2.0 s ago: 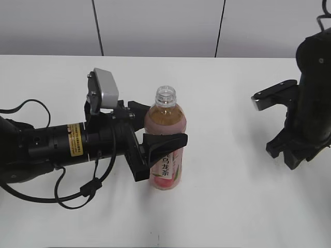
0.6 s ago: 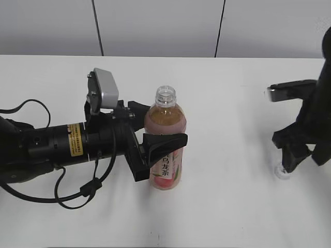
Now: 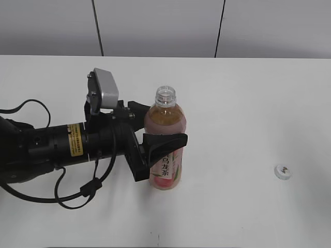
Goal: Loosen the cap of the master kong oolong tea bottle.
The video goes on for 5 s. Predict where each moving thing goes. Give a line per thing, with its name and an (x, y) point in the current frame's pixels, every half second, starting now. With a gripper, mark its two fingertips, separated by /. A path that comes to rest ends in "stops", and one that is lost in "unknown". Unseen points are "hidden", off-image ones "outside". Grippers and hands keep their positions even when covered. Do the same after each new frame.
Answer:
robot's left gripper: (174, 118)/(184, 136) (174, 118)/(184, 136) (174, 118)/(184, 136) (174, 118)/(184, 136) (173, 116)/(186, 139) (173, 116)/(186, 140) (171, 80)/(186, 103) (154, 32)/(174, 52) outside/(149, 23) (105, 28)/(109, 68) (88, 43)/(91, 90)

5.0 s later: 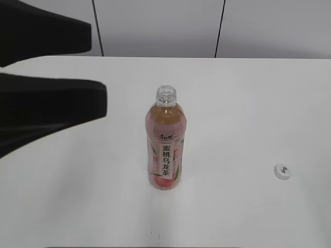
robot's left gripper: (88, 43)/(91, 90) (82, 4)/(99, 29) (14, 15)/(47, 22) outside outside stops

